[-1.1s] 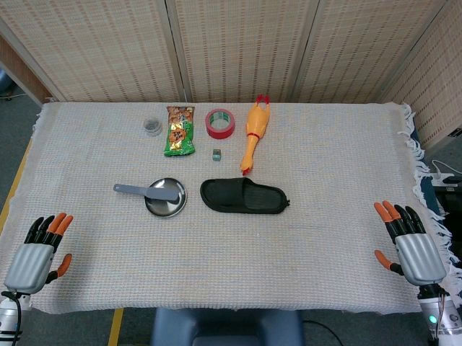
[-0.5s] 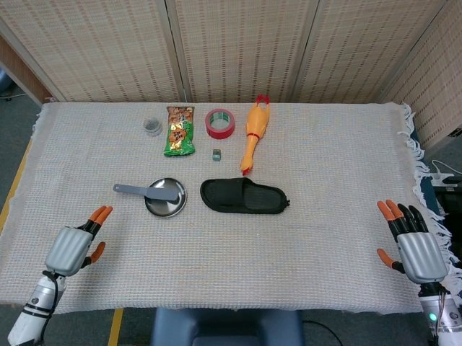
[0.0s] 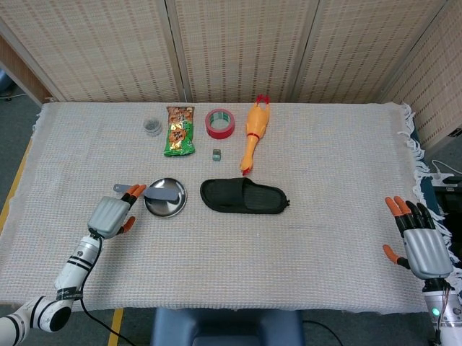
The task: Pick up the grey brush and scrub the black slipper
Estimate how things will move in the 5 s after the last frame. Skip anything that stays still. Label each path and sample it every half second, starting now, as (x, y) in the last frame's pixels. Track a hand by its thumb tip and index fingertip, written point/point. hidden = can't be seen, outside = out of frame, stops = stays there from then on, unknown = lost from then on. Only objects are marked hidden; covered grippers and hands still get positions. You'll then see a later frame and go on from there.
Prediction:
grey brush: (148, 192) (148, 192) (148, 192) (148, 192) (150, 192) (163, 192) (177, 186) (181, 186) (195, 189) (207, 189) (198, 182)
left robot hand: (134, 217)/(145, 185) (147, 208)/(159, 183) (155, 204)/(165, 187) (159, 203)/(167, 189) (162, 203)/(169, 188) (176, 203)/(184, 187) (190, 197)/(198, 181) (195, 197)/(203, 180) (208, 200)/(216, 183) (219, 200)/(228, 184) (211, 192)/(218, 176)
right robot hand: (384, 246)/(386, 198) (386, 246)/(389, 198) (388, 245)/(391, 197) (388, 245)/(391, 198) (381, 242)/(380, 197) (343, 226)/(329, 191) (303, 217)/(284, 194) (292, 214)/(273, 195) (287, 211)/(273, 196) stops

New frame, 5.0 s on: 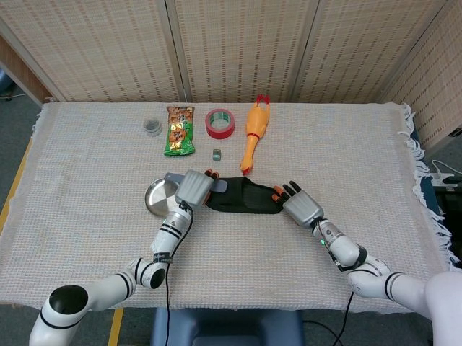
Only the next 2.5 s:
grey brush: (198, 182) (216, 193) (206, 188) (191, 187) (164, 190) (144, 197)
left robot hand: (211, 192)/(218, 176) (230, 204)/(238, 190) (218, 198)/(227, 182) (204, 197)/(212, 182) (179, 200)/(187, 186) (162, 205)/(170, 192)
right robot hand: (287, 210)/(273, 196) (287, 210)/(273, 196) (288, 211)/(274, 196) (291, 210)/(274, 193) (298, 206)/(275, 182) (308, 200)/(284, 172)

